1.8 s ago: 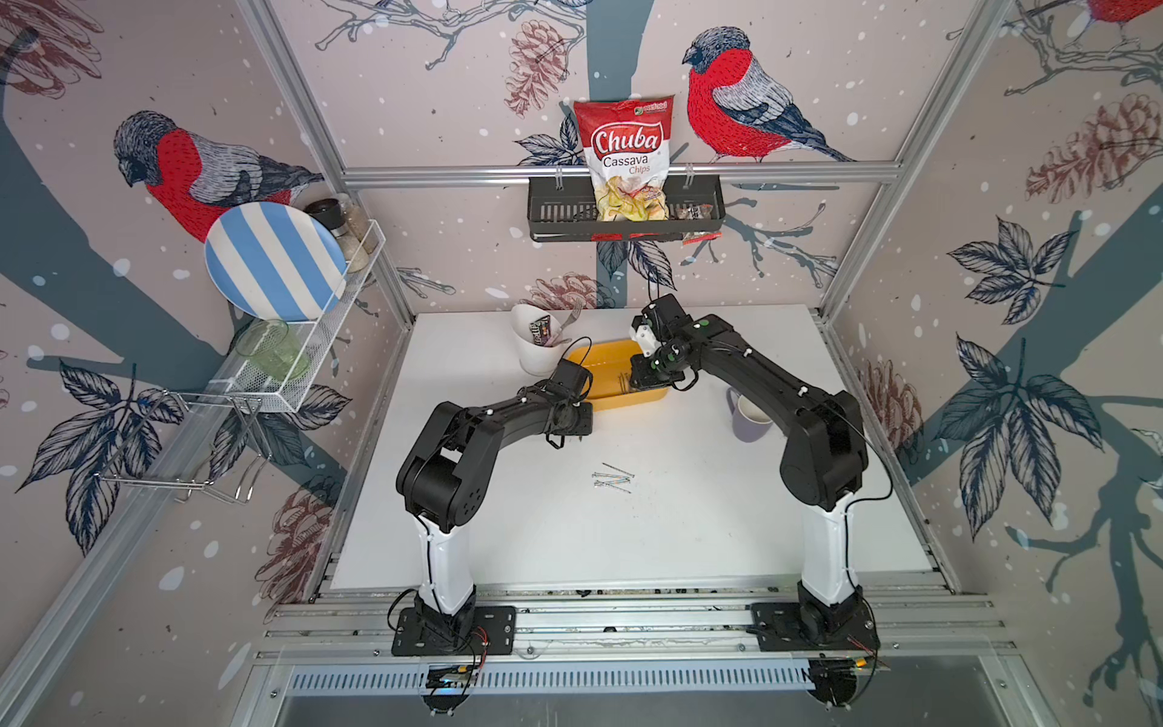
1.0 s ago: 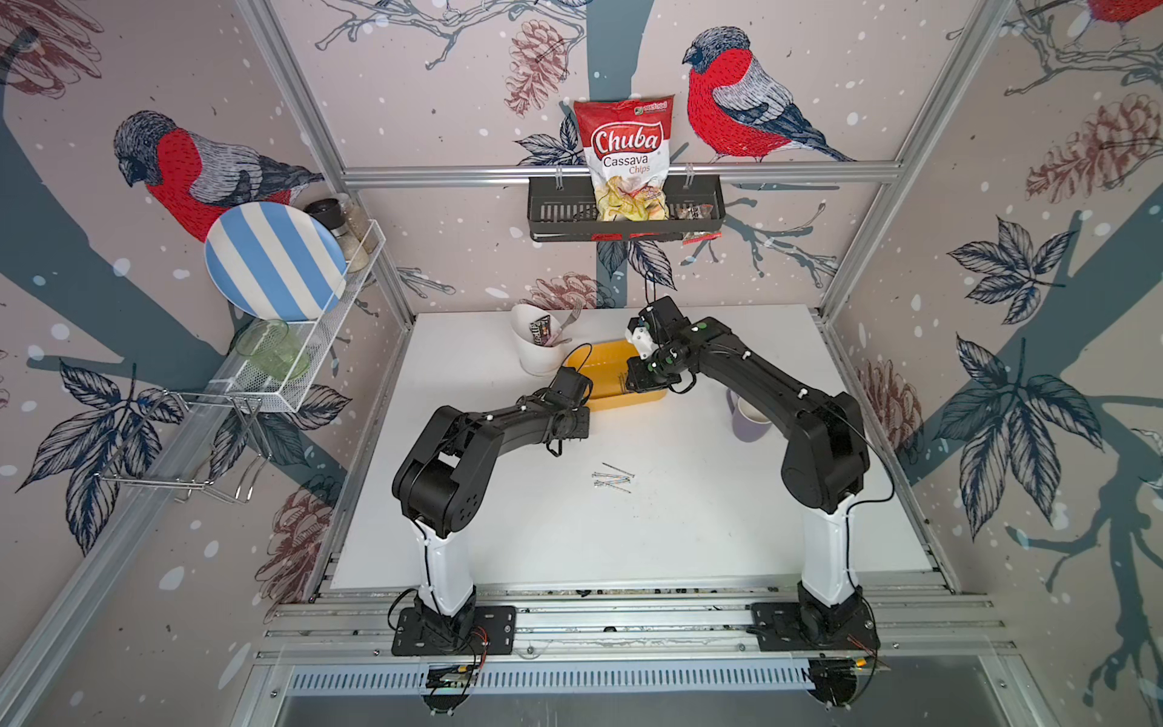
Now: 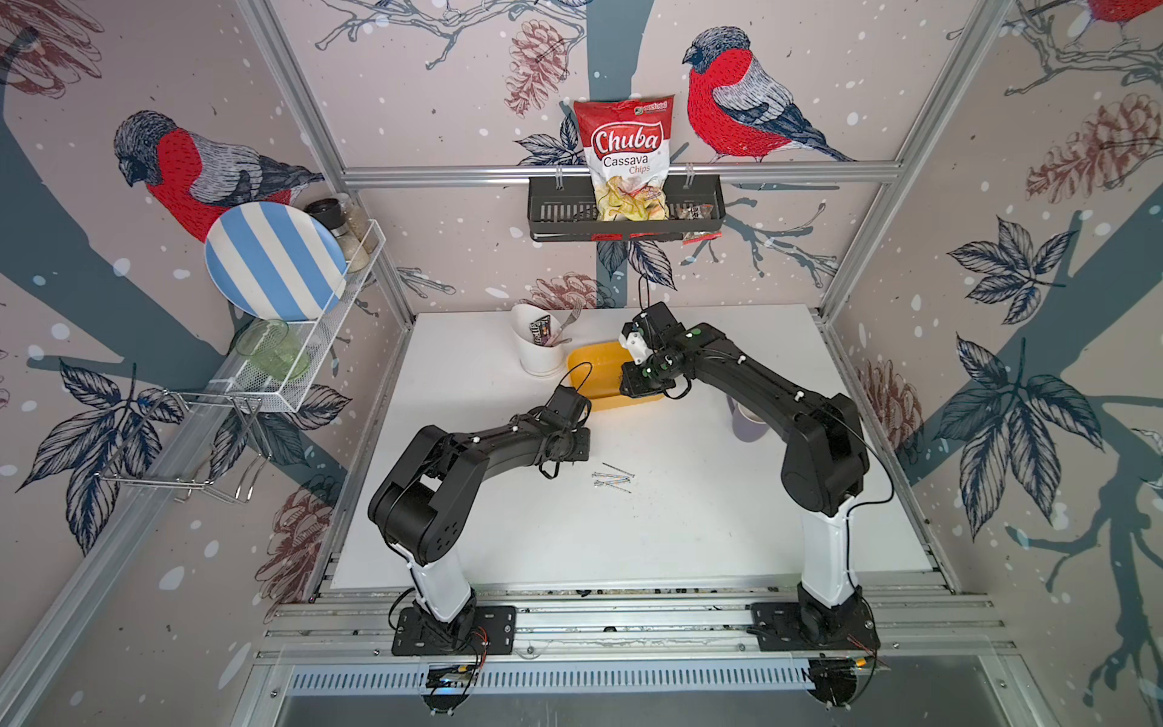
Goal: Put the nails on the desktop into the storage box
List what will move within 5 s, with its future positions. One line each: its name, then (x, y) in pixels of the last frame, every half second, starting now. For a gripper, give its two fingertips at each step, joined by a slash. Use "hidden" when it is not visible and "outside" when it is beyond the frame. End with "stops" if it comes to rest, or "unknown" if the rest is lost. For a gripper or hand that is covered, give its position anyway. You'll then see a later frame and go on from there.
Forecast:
thin metal nail: hidden hidden (570, 468) (562, 475) (549, 465) hidden (609, 376) (612, 380) hidden hidden (622, 383)
robot's left gripper: (574, 454)/(575, 454) (569, 463)/(576, 463) (569, 465)/(574, 466) (571, 464)/(572, 464) (543, 466)/(543, 466) (566, 393)/(566, 392) (602, 361)/(602, 361) (616, 376)/(616, 376) (618, 383)/(619, 383) (619, 368)/(630, 366) (555, 429)/(577, 431)
robot's right gripper: (621, 392)/(631, 390) (625, 397)/(635, 396) (630, 399)/(640, 397) (631, 399)/(641, 397) (629, 395)/(639, 393) (640, 387)/(649, 386) (668, 367)/(678, 367) (674, 370)/(687, 370) (667, 371)/(681, 371) (653, 371)/(666, 371) (633, 361)/(646, 363)

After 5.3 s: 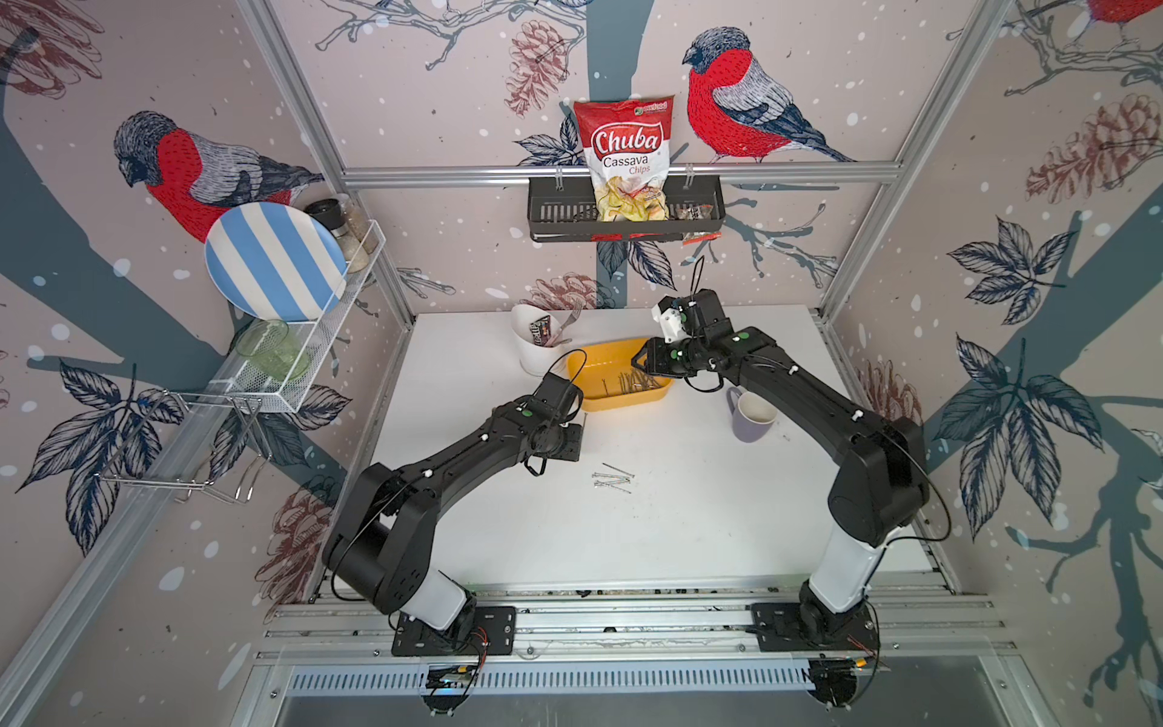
thin metal nail: (581, 427) hidden hidden hidden hidden hidden hidden hidden hidden (631, 382) hidden
robot's left gripper: (556, 443)/(578, 445) (571, 440)/(592, 444) (580, 429)/(592, 433) (582, 434)/(583, 435) (565, 447)/(565, 447) (579, 388)/(580, 388) (612, 367)/(612, 367) (622, 379)/(623, 379) (624, 381)/(625, 381) (621, 373)/(636, 370) (586, 393)/(610, 392)
robot's right gripper: (632, 362)/(645, 363) (651, 364)/(663, 366) (654, 364)/(666, 366) (655, 367)/(668, 370) (646, 370)/(659, 373) (647, 366)/(659, 369) (666, 364)/(679, 367) (671, 368)/(685, 370) (667, 367)/(683, 369) (662, 367)/(678, 370) (637, 415)/(653, 413)

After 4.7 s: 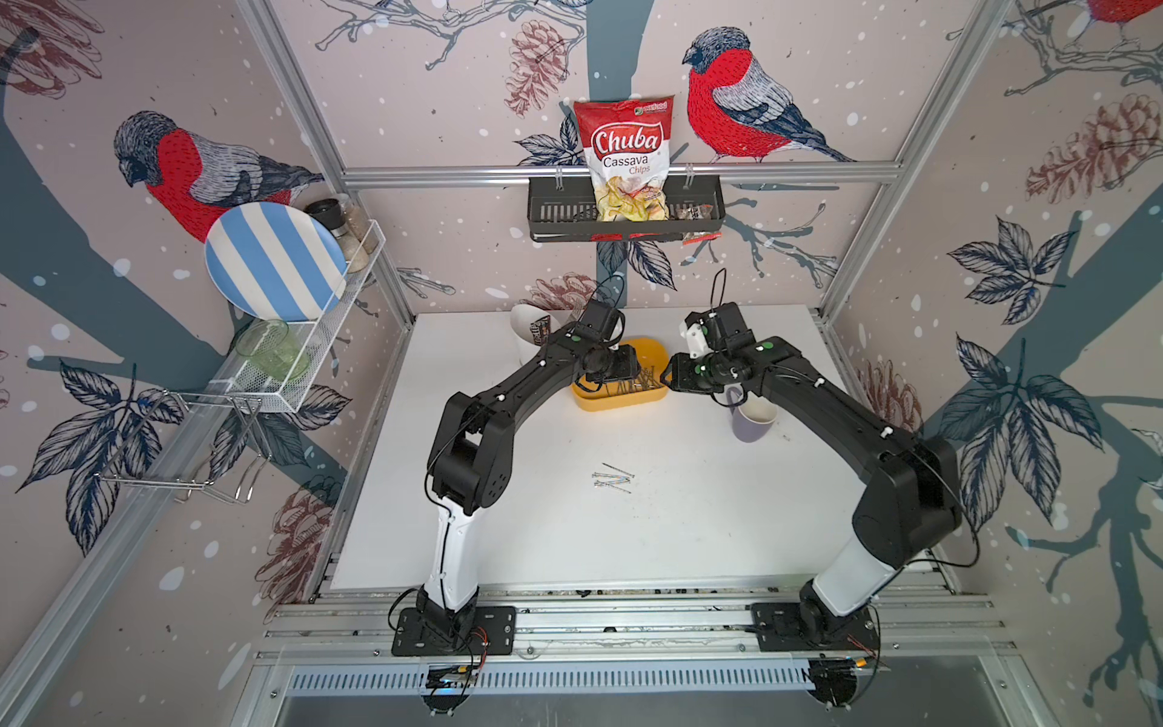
thin metal nail: (618, 469) (618, 469) (618, 469) (618, 469) (618, 469) hidden hidden hidden hidden (648, 375) (647, 380)
robot's left gripper: (619, 372)/(639, 369) (547, 433)/(571, 429) (538, 449)/(563, 442) (539, 444)/(563, 438) (537, 447)/(562, 441) (543, 446)/(567, 439) (543, 446)/(567, 440) (539, 444)/(569, 435) (542, 438)/(574, 427) stops
robot's right gripper: (661, 379)/(676, 381) (614, 442)/(629, 436) (614, 468)/(628, 459) (608, 469)/(621, 459) (620, 468)/(632, 459) (635, 467)/(645, 461) (634, 465)/(636, 464) (624, 437)/(625, 436) (633, 373)/(634, 373) (651, 363)/(651, 363) (646, 383)/(647, 383)

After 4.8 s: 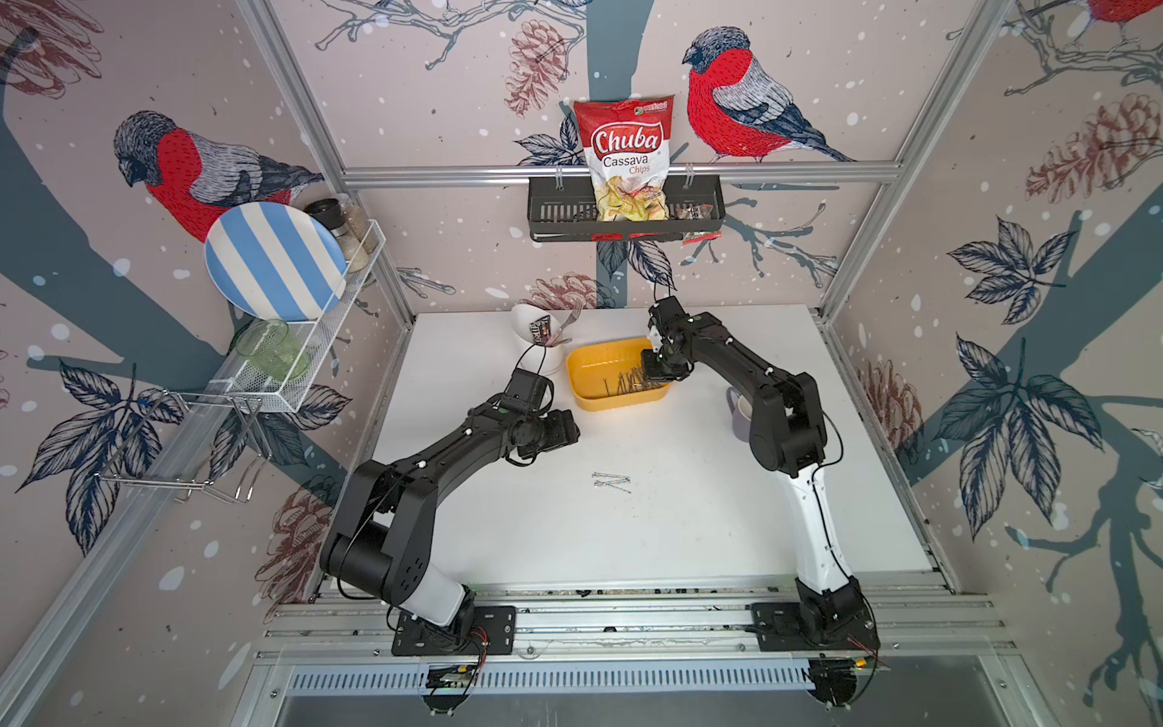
robot's left gripper: (547, 443)/(578, 432) (548, 442)/(580, 433) (553, 425)/(584, 415) (547, 422)/(579, 414) (535, 443)/(568, 434) (531, 450)/(564, 440) (531, 451)/(565, 442) stops
robot's right gripper: (648, 379)/(649, 379) (642, 383)/(648, 382) (628, 359)/(640, 358) (621, 395)/(634, 391) (618, 461)/(630, 454) (618, 494)/(629, 484) (620, 503)/(630, 493) (619, 500)/(630, 490) (626, 499)/(637, 489) (618, 492)/(629, 482) (607, 493)/(616, 483)

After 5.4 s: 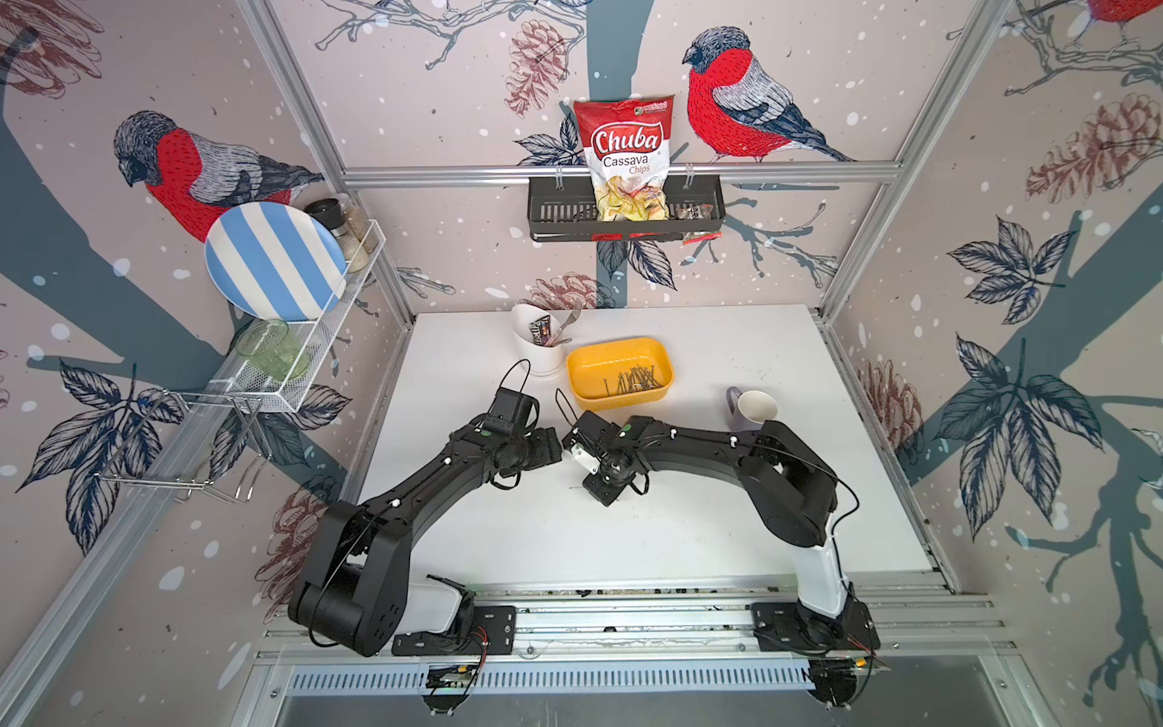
thin metal nail: hidden hidden (602, 474) (602, 470) (602, 458) (609, 444) (623, 435) (642, 429) (658, 434) (663, 436) (627, 440)
thin metal nail: hidden hidden hidden hidden (635, 432) (654, 432) (665, 434) (671, 436) (671, 436) (674, 438) (682, 446)
robot's left gripper: (526, 460)/(560, 449) (524, 460)/(558, 450) (526, 459)/(559, 450) (528, 458)/(561, 449) (531, 451)/(564, 441) (532, 450)/(565, 441) (534, 449)/(568, 440) stops
robot's right gripper: (597, 497)/(605, 486) (606, 489)/(613, 482) (619, 486)/(620, 484) (622, 446)/(623, 445) (622, 358)/(623, 358) (643, 370)/(644, 370) (640, 375)/(648, 376) (654, 397)/(668, 397) (652, 424)/(668, 425) (656, 434)/(672, 435) (659, 439)/(674, 440)

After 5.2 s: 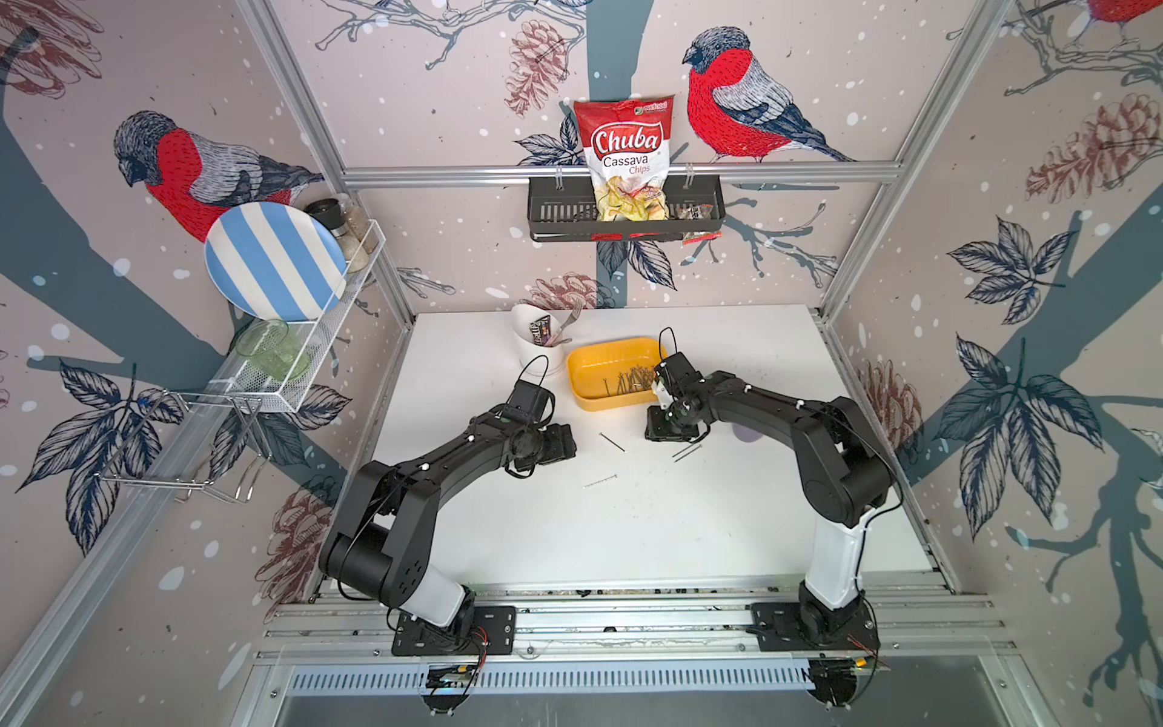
thin metal nail: (612, 442) (607, 454) (603, 463) hidden hidden hidden hidden (627, 456) (632, 454) (632, 454) (630, 416)
robot's right gripper: (646, 436)/(661, 436) (607, 459)/(625, 451) (598, 466)/(613, 453) (605, 476)/(621, 463) (600, 476)/(615, 461) (598, 479)/(612, 465) (594, 470)/(604, 461) (613, 451)/(622, 445) (621, 457)/(631, 450) (627, 456)/(629, 455) (619, 428)/(620, 427)

